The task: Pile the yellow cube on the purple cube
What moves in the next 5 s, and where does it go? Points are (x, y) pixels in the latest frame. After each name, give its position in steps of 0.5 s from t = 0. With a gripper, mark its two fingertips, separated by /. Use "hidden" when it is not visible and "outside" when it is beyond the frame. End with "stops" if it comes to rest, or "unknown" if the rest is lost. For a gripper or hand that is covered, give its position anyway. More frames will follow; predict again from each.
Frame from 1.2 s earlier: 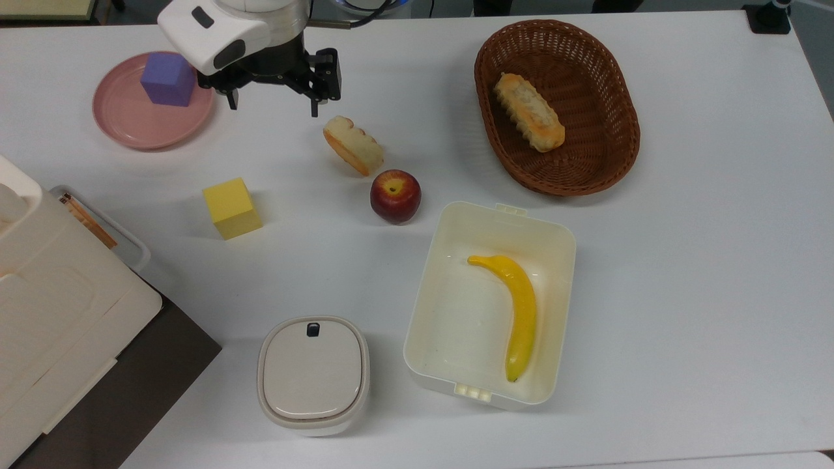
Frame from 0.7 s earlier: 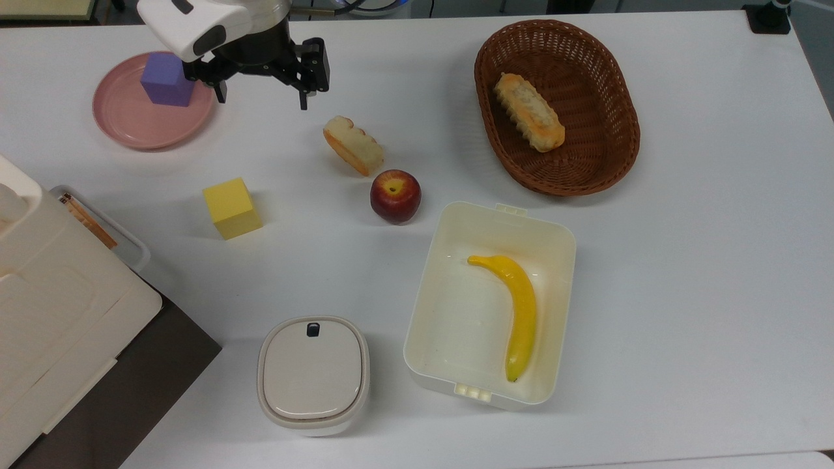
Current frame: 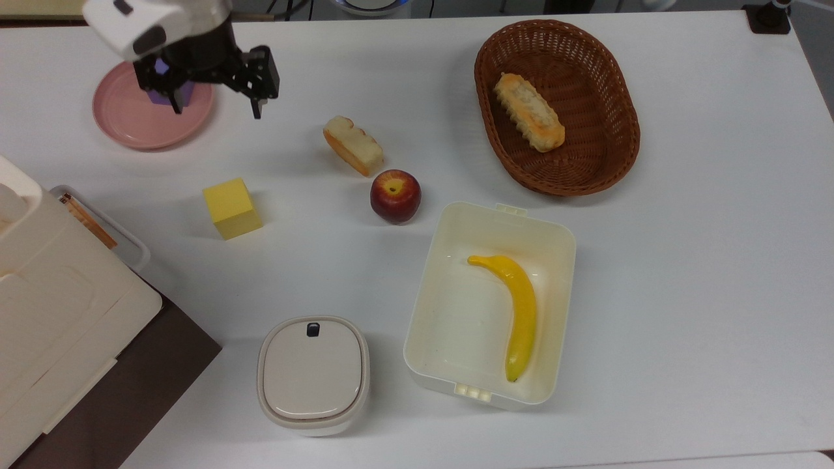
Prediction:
yellow cube: (232, 208) (232, 208) (231, 211) (225, 193) (201, 108) (165, 42) (163, 44) (156, 49) (152, 56) stops
gripper: (183, 109)/(254, 113) (195, 165)/(258, 164) (191, 200)/(250, 195) (203, 200)/(239, 196) (177, 85)/(216, 81) (141, 33)/(180, 28) (150, 42)/(187, 38) (130, 36)/(163, 32) (129, 50)/(163, 45) (105, 38)/(164, 29) (169, 59)/(236, 52)

